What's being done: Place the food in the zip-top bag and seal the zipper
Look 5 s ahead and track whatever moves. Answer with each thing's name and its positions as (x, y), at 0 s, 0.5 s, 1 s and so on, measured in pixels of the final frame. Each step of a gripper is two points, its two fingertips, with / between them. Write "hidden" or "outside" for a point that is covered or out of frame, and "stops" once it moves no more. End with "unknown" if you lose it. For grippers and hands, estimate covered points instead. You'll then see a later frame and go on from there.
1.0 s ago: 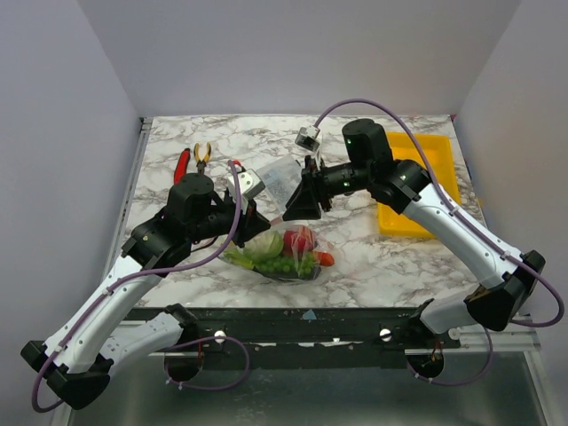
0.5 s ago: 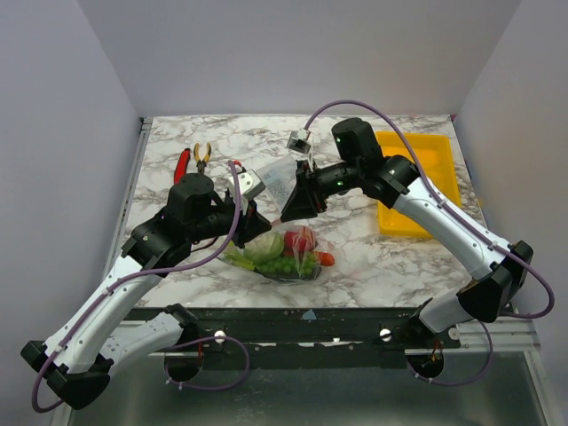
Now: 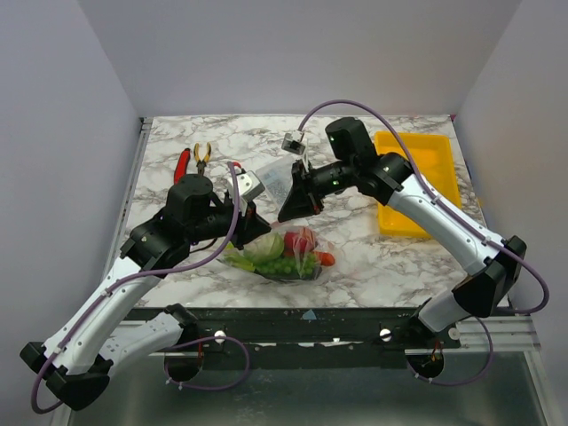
clear zip-top bag of food: (280, 252) (279, 253) (278, 254) (278, 254) (280, 253) (280, 250) (281, 250) (281, 250) (280, 249) (279, 245) (290, 235)
robot's left gripper: (271, 227)/(271, 227) (270, 230)/(271, 231) (271, 230)/(271, 230) (271, 231)/(271, 231) (270, 220)/(279, 232) (273, 217)/(282, 229) (269, 211)/(281, 227) (276, 220)/(280, 227) (276, 222)/(276, 223) (273, 218)/(274, 219) (267, 222)/(268, 223)
robot's right gripper: (278, 219)/(278, 219) (269, 228)/(270, 225) (280, 232)/(283, 223) (279, 228)/(279, 226) (279, 228)/(279, 228) (277, 227)/(277, 227) (278, 227)/(278, 227) (279, 227)/(279, 227) (280, 222)/(280, 222) (287, 206)/(287, 206) (314, 189)/(314, 189)

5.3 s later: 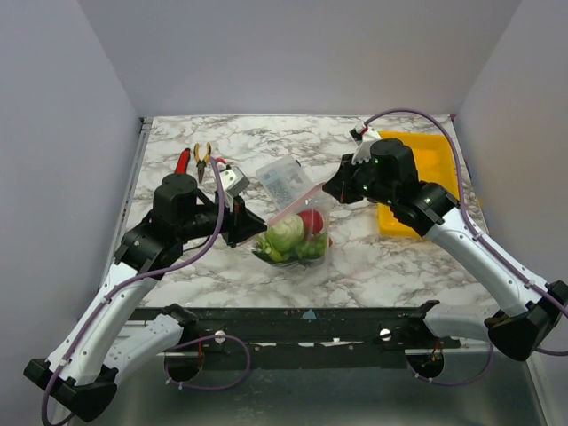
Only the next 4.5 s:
clear zip-top bag of food: (296, 229) (306, 223) (308, 221) (309, 208) (304, 222) (299, 236) (298, 248) (300, 258) (301, 263) (301, 263)
robot's left gripper: (266, 224)/(266, 225) (264, 224)/(265, 226) (263, 224)/(265, 227) (231, 198)/(254, 208) (216, 194)/(241, 200) (215, 194)/(240, 200) (215, 194)/(241, 200) (214, 194)/(240, 200) (182, 188)/(211, 194) (128, 193)/(166, 198)
robot's right gripper: (327, 185)/(327, 185) (345, 177)/(345, 177) (348, 181)/(348, 181) (352, 169)/(352, 169) (321, 204)/(321, 204) (290, 231)/(290, 231) (273, 280)/(274, 278) (261, 293)/(269, 283) (293, 214)/(318, 201) (373, 176)/(404, 168)

